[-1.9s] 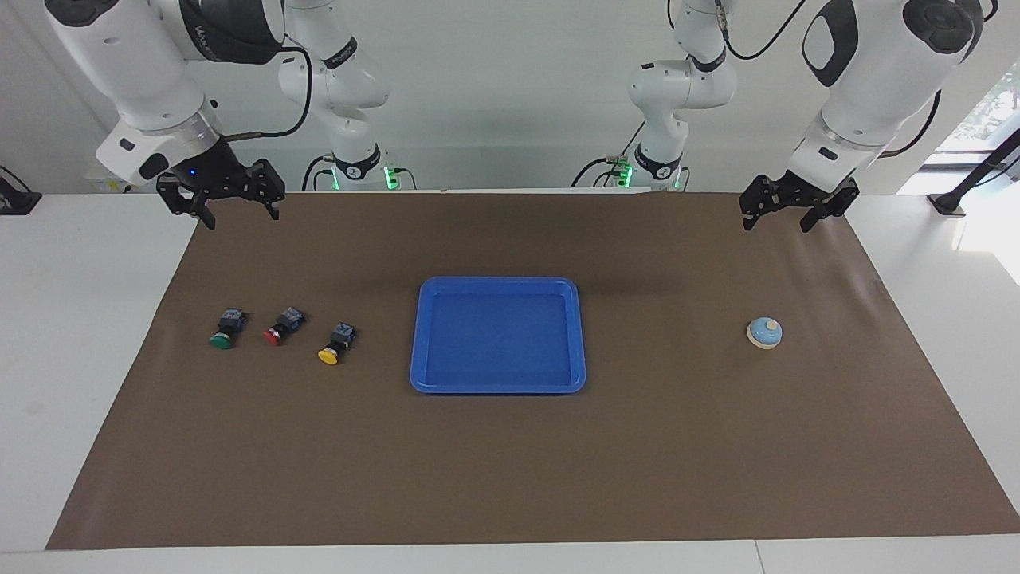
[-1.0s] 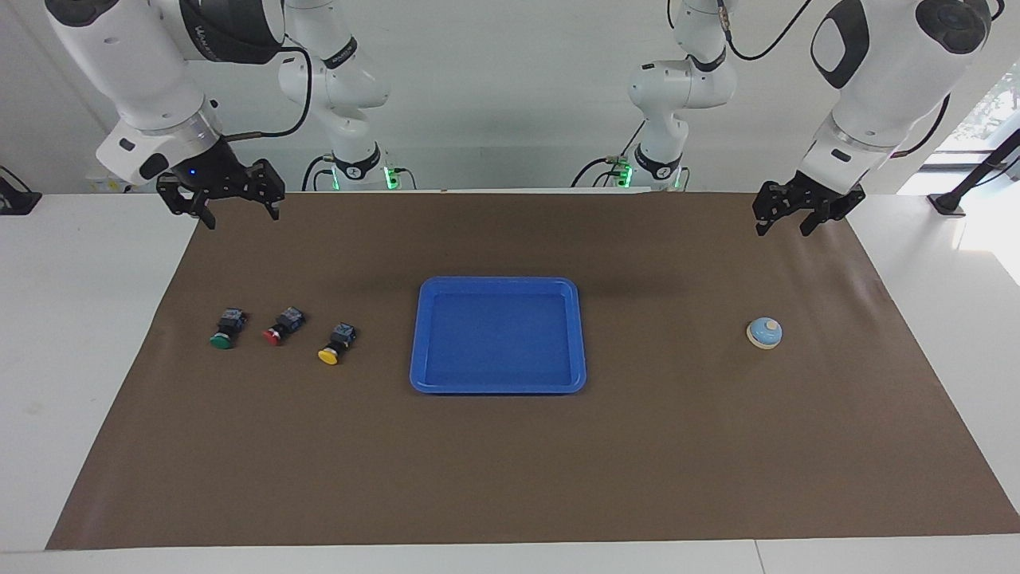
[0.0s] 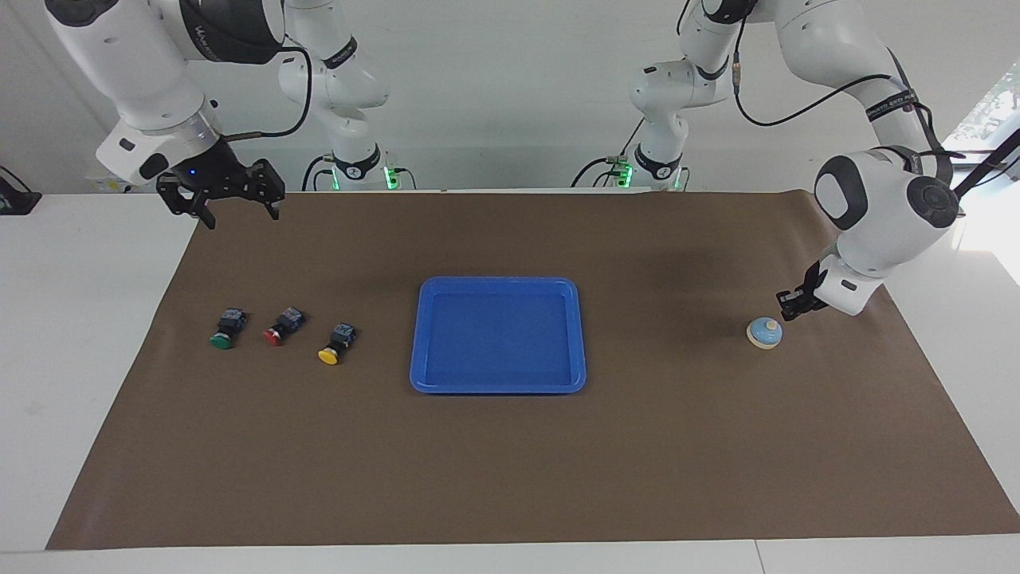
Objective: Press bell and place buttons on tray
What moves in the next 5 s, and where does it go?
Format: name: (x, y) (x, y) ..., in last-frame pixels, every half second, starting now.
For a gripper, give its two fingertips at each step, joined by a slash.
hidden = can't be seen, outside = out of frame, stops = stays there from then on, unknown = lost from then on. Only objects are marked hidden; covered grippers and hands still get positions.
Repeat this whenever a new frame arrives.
robot's left gripper: (792, 315)/(793, 315) (777, 321)/(777, 321) (779, 313)/(793, 310) (756, 255)/(803, 251) (754, 239)/(802, 236) (756, 243)/(804, 240) (759, 237)/(807, 234) (757, 229)/(806, 227) stops
robot's right gripper: (213, 223)/(272, 215) (213, 223)/(272, 215) (213, 223)/(272, 215) (213, 223)/(272, 215) (216, 217)/(275, 209) (244, 247)/(299, 243) (293, 302)/(338, 307) (302, 315)/(343, 322) (315, 330)/(355, 338) (325, 343)/(355, 348) (332, 340)/(350, 343)

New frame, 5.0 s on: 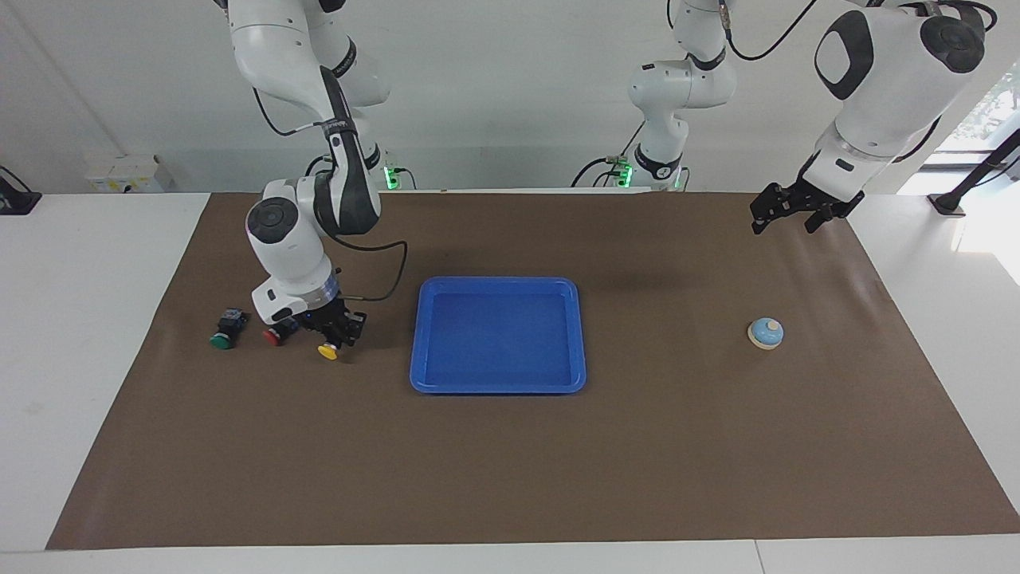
yellow push button: (335, 340) (395, 320) (445, 321) (452, 330) stops
robot's right gripper: (333, 339)/(351, 342) (398, 317)/(418, 316) (438, 325)/(457, 323) (444, 333)/(462, 331) (422, 318)/(462, 320) (317, 303)/(363, 314) (260, 305)/(300, 320) (258, 309)/(294, 323) (260, 316)/(296, 330) (268, 320)/(294, 331) (281, 325)/(298, 331)

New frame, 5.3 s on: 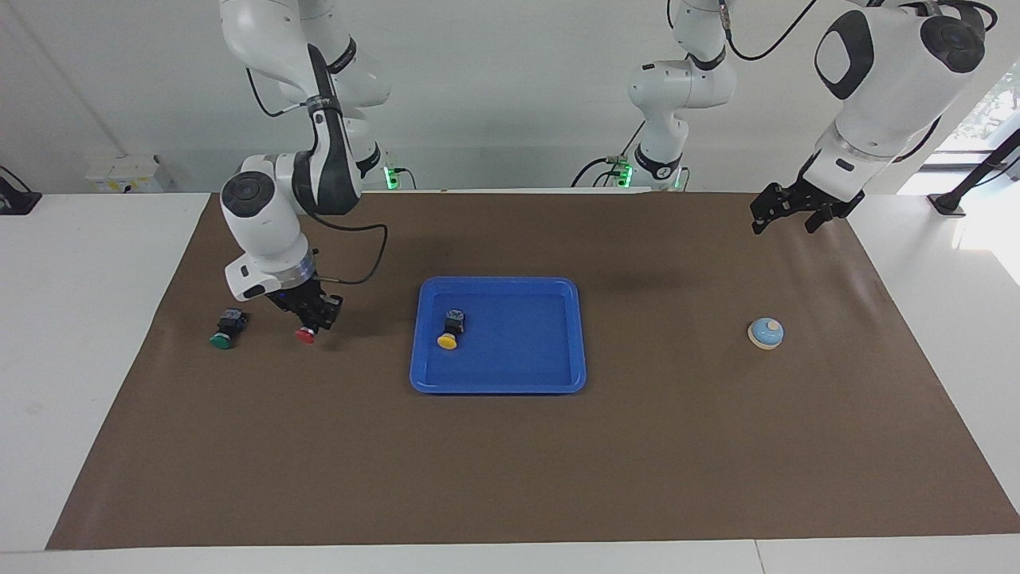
red push button: (312, 324) (400, 313) (489, 320) (501, 331) stops
robot's right gripper: (307, 321)/(327, 326) (392, 308)/(415, 309) (488, 321)/(508, 319) (491, 334)/(510, 331) (481, 330)/(517, 329) (397, 319)/(445, 324) (240, 310)/(290, 316) (163, 308)/(208, 312) (177, 307)/(221, 310) (201, 319)/(243, 320) (216, 326)/(240, 327)

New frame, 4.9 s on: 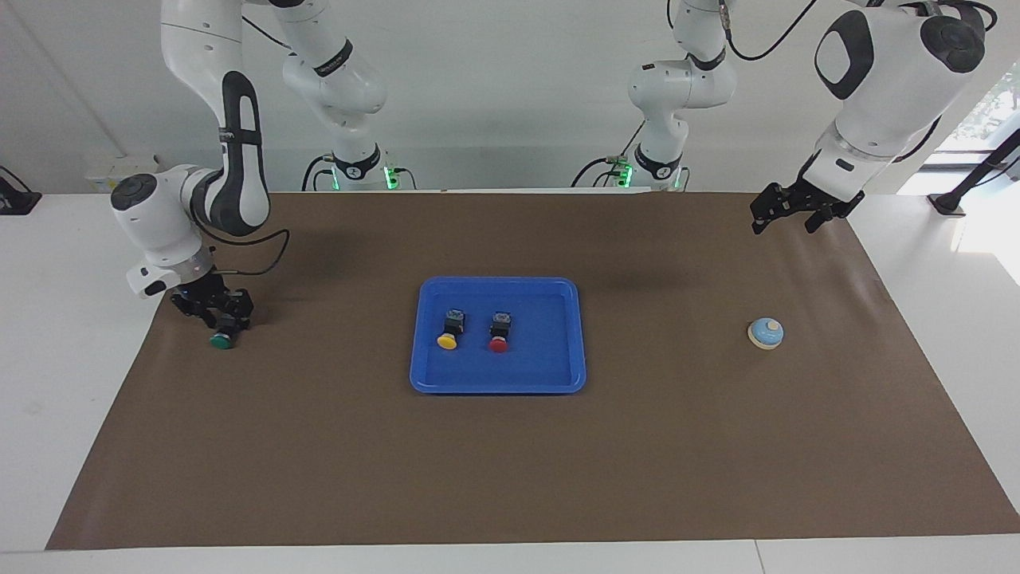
green push button: (228, 328) (241, 331) (325, 323) (448, 307) (511, 319) (530, 330) (536, 328) stops
robot's right gripper: (210, 325)/(244, 326) (230, 330)/(248, 330) (311, 319)/(332, 319) (448, 296)/(469, 295) (507, 320)/(526, 320) (518, 330)/(537, 329) (528, 326)/(546, 325) (517, 314)/(558, 316) (437, 308)/(485, 316) (317, 285)/(371, 284) (267, 224)/(324, 221)

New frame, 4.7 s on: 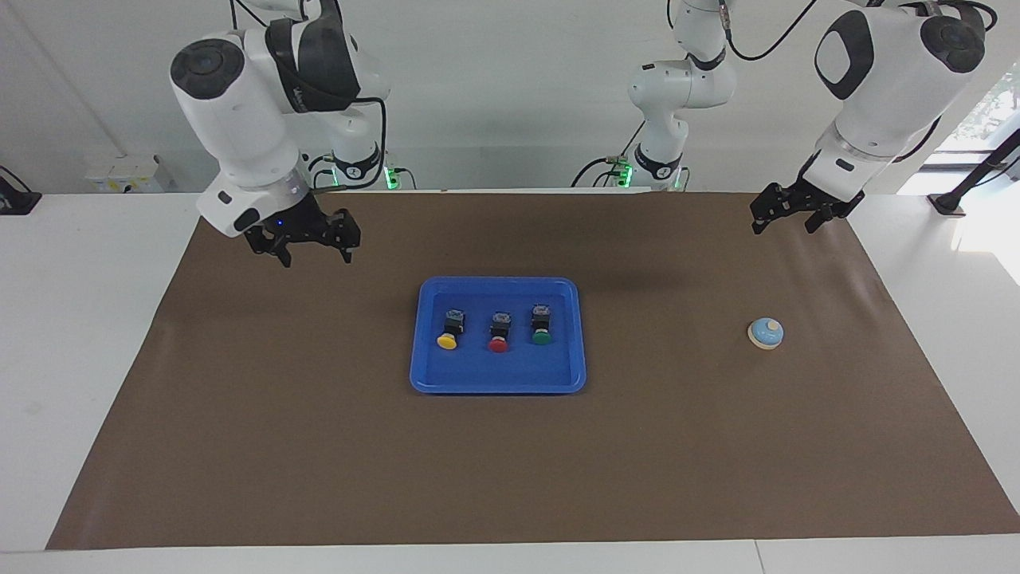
robot's left gripper: (762, 228)/(811, 225) (762, 228)/(811, 225) (762, 228)/(811, 225) (762, 228)/(811, 225) (762, 228)/(811, 225) (762, 228)/(811, 225) (777, 236)/(807, 234) (805, 304)/(805, 304) (785, 317)/(787, 317) (777, 324)/(780, 324) (770, 320)/(801, 316)
robot's right gripper: (290, 262)/(346, 258) (261, 213)/(318, 211) (246, 214)/(303, 213) stops

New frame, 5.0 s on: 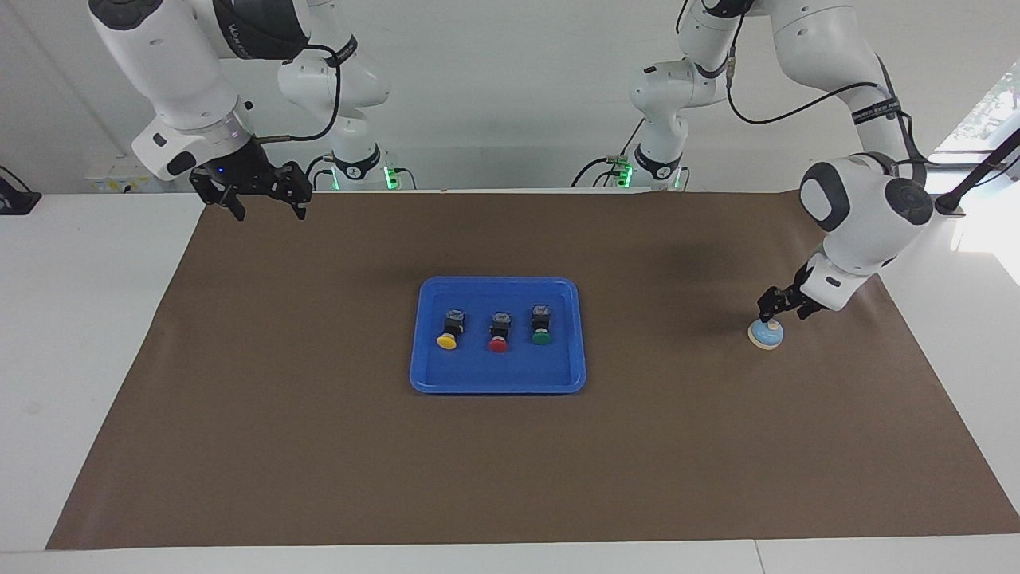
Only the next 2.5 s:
robot's left gripper: (771, 318)/(804, 314) (778, 247)/(826, 246) (778, 236)/(826, 235) (775, 236)/(824, 235) (765, 227)/(815, 227) (769, 227)/(820, 228)

